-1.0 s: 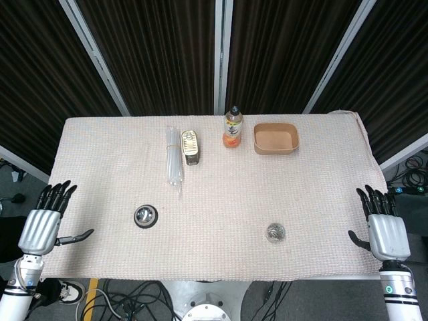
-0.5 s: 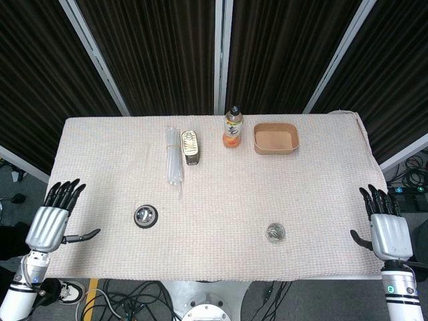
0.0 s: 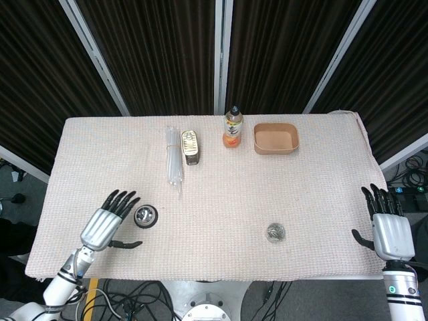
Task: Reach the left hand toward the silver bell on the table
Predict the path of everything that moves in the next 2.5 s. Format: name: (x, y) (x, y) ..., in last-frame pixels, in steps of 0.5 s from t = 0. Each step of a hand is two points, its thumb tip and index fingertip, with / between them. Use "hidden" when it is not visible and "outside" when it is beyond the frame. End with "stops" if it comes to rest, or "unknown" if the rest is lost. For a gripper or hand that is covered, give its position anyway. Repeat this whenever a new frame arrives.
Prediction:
left robot hand: (142, 242)/(140, 198) (153, 244)/(154, 204) (154, 246)/(156, 207) (156, 245)/(158, 205) (156, 246)/(159, 206) (154, 249)/(157, 210)

